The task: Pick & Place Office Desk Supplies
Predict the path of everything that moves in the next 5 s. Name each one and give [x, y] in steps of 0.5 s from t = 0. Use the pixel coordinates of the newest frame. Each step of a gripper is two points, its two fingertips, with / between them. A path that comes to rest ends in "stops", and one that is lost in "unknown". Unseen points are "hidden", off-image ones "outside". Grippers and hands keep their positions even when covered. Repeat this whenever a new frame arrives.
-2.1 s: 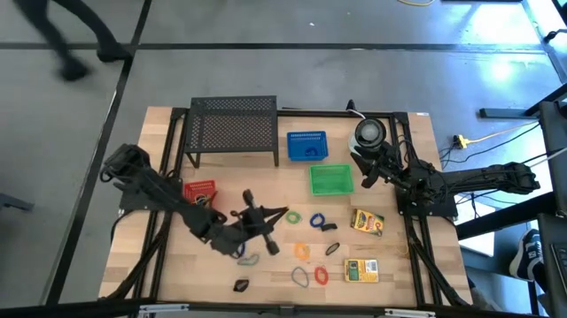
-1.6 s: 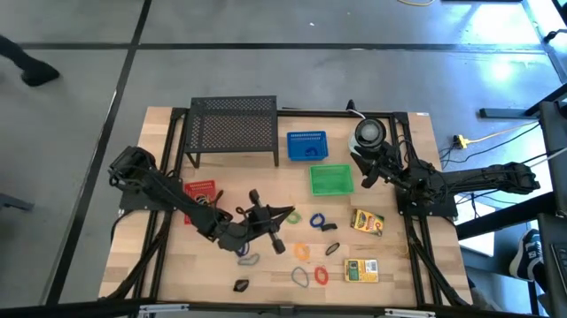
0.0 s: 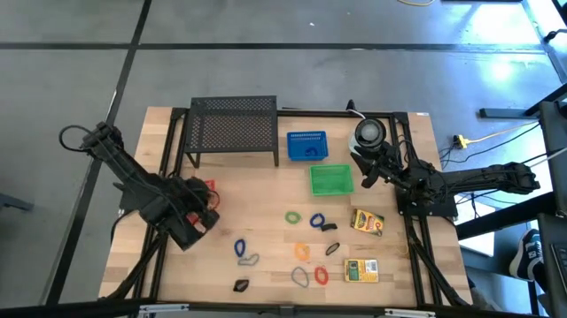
blue hair tie: [239, 247] [239, 247] hidden hidden hidden hidden [239, 247] hidden hidden [276, 224] [296, 211]
robot's left gripper: [211, 195]/[212, 195] [195, 201]/[195, 201] [198, 205]/[204, 209] [249, 221]/[253, 230] [260, 243]/[262, 252] [246, 240]/[246, 251] [238, 235]/[240, 245] [240, 235]/[240, 243] [248, 232]/[248, 233] [282, 219]/[282, 220] [299, 208]/[299, 210]

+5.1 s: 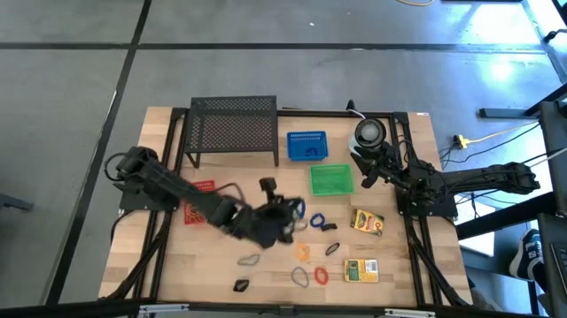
blue hair tie: [300, 208] [311, 151] hidden hidden hidden hidden hidden hidden [299, 149] stops
robot's left gripper: [300, 198]/[300, 199] [303, 145]/[304, 146] [309, 141]/[309, 143] [308, 145]/[308, 146] [303, 137]/[304, 140] [303, 136]/[304, 141] [317, 151]/[318, 157] [298, 187]/[299, 191] [274, 202]/[274, 202] [266, 202]/[266, 202] [270, 216]/[270, 216]

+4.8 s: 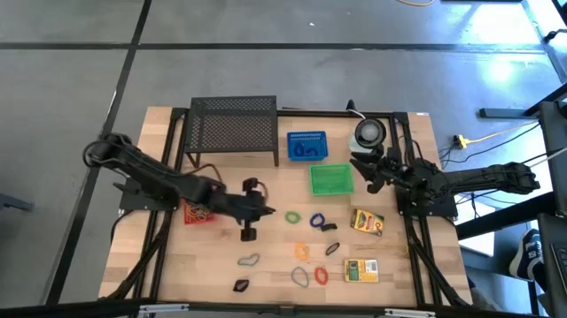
robot's left gripper: [272, 212]/[272, 212] [267, 221]/[267, 221] stops
robot's right gripper: [351, 160]/[351, 153] [358, 163]/[356, 155] [331, 167]/[331, 158] [332, 206]/[338, 201] [337, 226]/[345, 222] [348, 210]/[357, 208] [350, 212]/[359, 210] [348, 214]/[357, 211] [348, 216]/[357, 212] [357, 213]/[360, 212] [358, 213]/[359, 213]

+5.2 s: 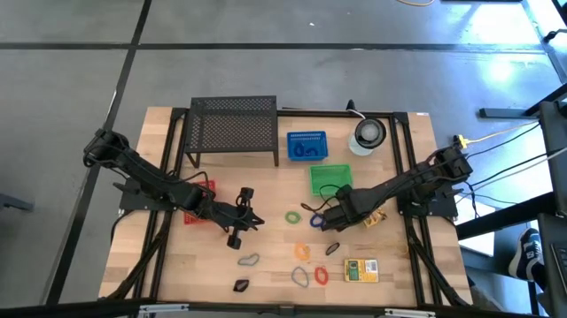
yellow crayon box: [371, 215] [354, 207] [337, 199] [333, 186] hidden hidden hidden hidden hidden hidden [331, 179]
robot's right gripper: [356, 212]/[356, 212] [357, 209]/[357, 209] [339, 197]/[339, 197] [333, 188]/[334, 188] [335, 169]/[336, 169] [344, 171]/[344, 170] [338, 173]/[338, 173] [333, 175]/[334, 174] [329, 176]/[336, 173] [322, 187]/[328, 183] [330, 228]/[334, 223]

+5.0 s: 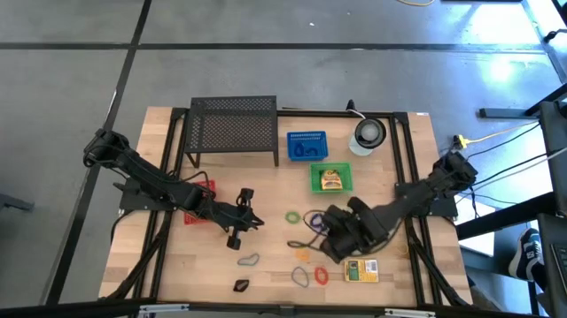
robot's left gripper: [264, 224]/[264, 224] [266, 231]/[265, 235] [266, 230]/[265, 236] [266, 230]/[265, 236] [266, 230]/[265, 236] [266, 230]/[265, 236] [267, 229]/[265, 235] [272, 222]/[271, 229] [282, 229]/[278, 241] [286, 227]/[283, 241] [286, 231]/[285, 235]
robot's right gripper: [330, 228]/[334, 223] [329, 232]/[335, 222] [332, 230]/[337, 218] [329, 230]/[333, 219] [332, 230]/[335, 222] [331, 235]/[335, 226] [333, 232]/[333, 229] [316, 235]/[316, 234] [287, 236]/[287, 235] [278, 234]/[278, 233] [278, 234]/[278, 233]

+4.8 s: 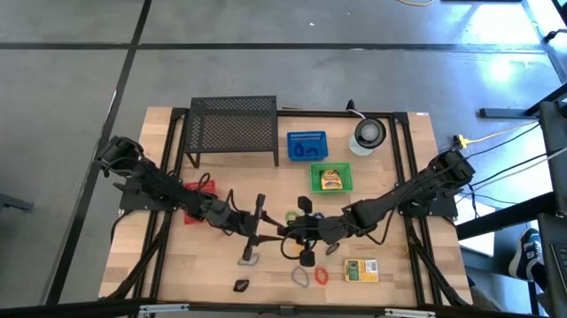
robot's left gripper: [286, 229]/[284, 239] [285, 232]/[285, 233] [286, 228]/[286, 228] [273, 221]/[273, 222] [225, 193]/[225, 193] [205, 194]/[205, 195] [208, 193]/[210, 195] [209, 193]/[213, 197] [216, 185]/[220, 189] [225, 189]/[228, 194] [239, 193]/[241, 200]
robot's right gripper: [278, 234]/[278, 233] [278, 234]/[278, 233] [282, 238]/[282, 227] [305, 234]/[307, 224] [305, 229]/[308, 219] [305, 228]/[308, 219] [305, 227]/[308, 218] [307, 229]/[311, 220] [312, 228]/[316, 219] stops

